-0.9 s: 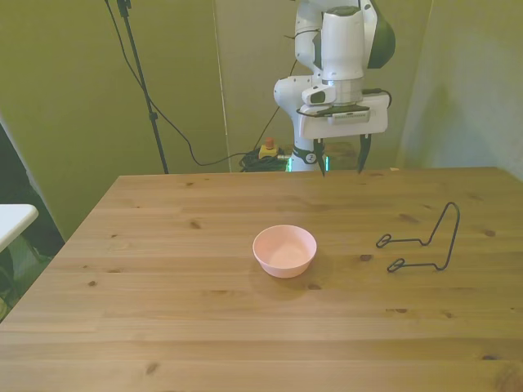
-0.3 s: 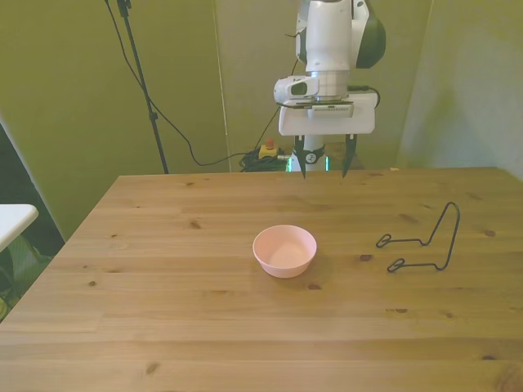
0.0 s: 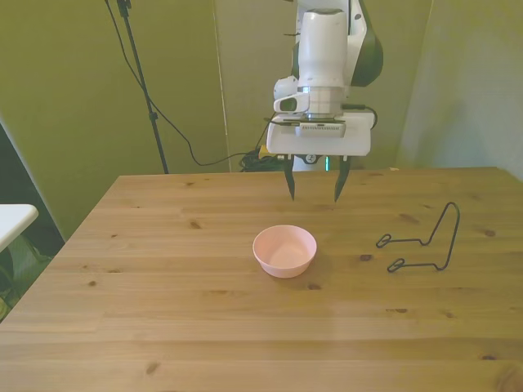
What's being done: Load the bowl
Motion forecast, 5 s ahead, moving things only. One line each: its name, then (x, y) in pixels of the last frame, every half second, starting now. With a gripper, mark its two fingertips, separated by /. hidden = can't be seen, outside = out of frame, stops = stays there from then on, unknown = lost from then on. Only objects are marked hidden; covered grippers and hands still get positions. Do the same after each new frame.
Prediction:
pink bowl: (284, 252) (284, 252) (284, 252) (284, 252) (282, 251) (294, 247) (344, 227) (392, 214) (407, 214) (417, 219) (424, 227)
gripper: (294, 199)/(332, 201) (288, 235)/(328, 241) (290, 254)/(330, 260) (295, 254)/(324, 259) (301, 255)/(314, 257) (319, 249)/(319, 249) (363, 212)/(363, 212) (421, 194)/(421, 194) (430, 192)/(430, 192) (433, 197)/(433, 197) (440, 202)/(440, 202)

